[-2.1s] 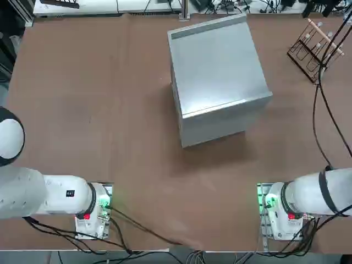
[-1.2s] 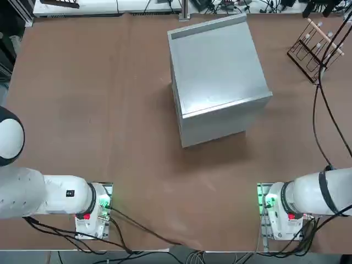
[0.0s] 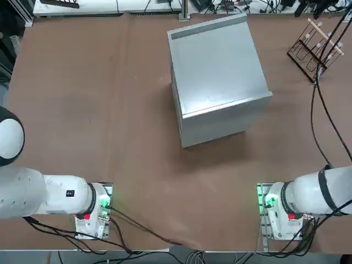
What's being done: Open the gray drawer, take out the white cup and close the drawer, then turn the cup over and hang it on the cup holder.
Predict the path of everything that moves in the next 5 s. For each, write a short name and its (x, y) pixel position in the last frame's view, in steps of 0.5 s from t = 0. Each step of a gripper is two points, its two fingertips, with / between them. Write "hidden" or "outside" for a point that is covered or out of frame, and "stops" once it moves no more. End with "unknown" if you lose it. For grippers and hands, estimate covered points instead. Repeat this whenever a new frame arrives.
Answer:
gray-fronted wooden drawer: (233, 74) (233, 74) (233, 74) (233, 74) (233, 74) (233, 74) (233, 74) (233, 74) (233, 74) (233, 74) (245, 71)
right gripper: (296, 15)/(316, 18) (290, 20)/(308, 23) (279, 36)/(295, 38) (270, 53)/(284, 54) (265, 63)/(278, 64) (264, 64)/(275, 66) (261, 64)/(271, 67) (259, 62)/(268, 67) (257, 60)/(264, 68) (258, 60)/(264, 68) (270, 59)/(274, 66)

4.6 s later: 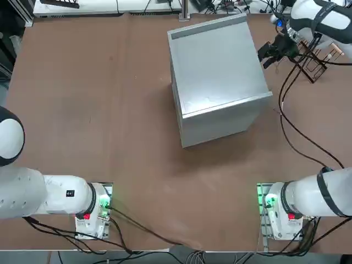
gray-fronted wooden drawer: (233, 74) (250, 70) (265, 66) (276, 63) stops
white cup: hidden hidden (264, 60) (273, 58) (273, 58) (273, 58) (273, 58) (273, 58) (273, 58) (274, 58) (279, 48)
right gripper: (258, 60)/(265, 68) (273, 59)/(278, 65) (289, 57)/(291, 62) (302, 54)/(304, 59) (309, 43)/(311, 46) (297, 32)/(301, 32) (271, 41)/(278, 36) (262, 58)/(272, 49) (264, 64)/(273, 56) (265, 65)/(270, 60) (271, 55)/(274, 52)

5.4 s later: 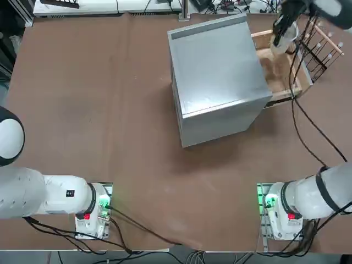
gray-fronted wooden drawer: (277, 63) (277, 63) (277, 63) (277, 63) (277, 63) (277, 63) (276, 63) (276, 63) (275, 63) (270, 64) (255, 68)
white cup: (284, 38) (317, 22) (335, 28) (334, 45) (319, 67) (310, 84) (307, 88) stops
right gripper: (276, 45)/(278, 42) (309, 27)/(311, 24) (330, 32)/(333, 29) (331, 50)/(334, 47) (317, 74)/(320, 71) (310, 90)/(312, 87) (307, 95)/(310, 90) (307, 96)/(312, 86) (310, 84)/(313, 75) (300, 71)/(301, 67) (284, 71)/(284, 68)

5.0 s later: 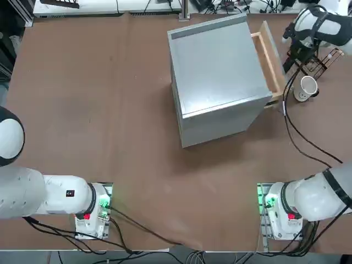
gray-fronted wooden drawer: (255, 68) (239, 72) (234, 73) stops
right gripper: (284, 71)/(284, 68) (269, 74)/(268, 70) (263, 73)/(262, 69) (260, 71)/(259, 67) (260, 69)/(258, 66) (259, 68)/(257, 64) (258, 67)/(257, 63) (258, 67)/(256, 63) (258, 67)/(256, 63) (268, 66)/(267, 62) (282, 65)/(281, 61)

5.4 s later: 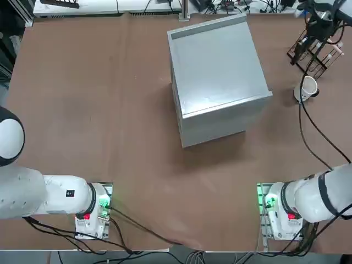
white cup: (306, 89) (306, 89) (306, 89) (306, 89) (306, 89) (305, 89) (302, 88) (302, 87) (302, 87) (302, 86) (310, 83)
right gripper: (292, 64)/(292, 60) (308, 70)/(309, 64) (321, 77)/(322, 70) (329, 86)/(329, 75) (327, 92)/(328, 80) (320, 93)/(322, 80) (313, 92)/(316, 79) (309, 95)/(313, 81) (308, 97)/(313, 84) (307, 94)/(310, 89) (316, 90)/(318, 87)

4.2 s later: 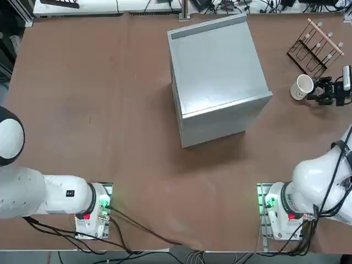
white cup: (302, 87) (303, 84) (318, 82) (327, 66) (336, 50) (334, 44) (331, 37) (330, 35) hidden hidden hidden
right gripper: (306, 97)/(310, 89) (307, 91)/(309, 88) (325, 89)/(326, 86) (336, 68)/(336, 65) (347, 48)/(347, 45) (343, 40)/(342, 37) (340, 32)/(338, 30) (337, 29)/(334, 28) (331, 31)/(329, 30) (329, 35)/(327, 33) (328, 41)/(326, 39)

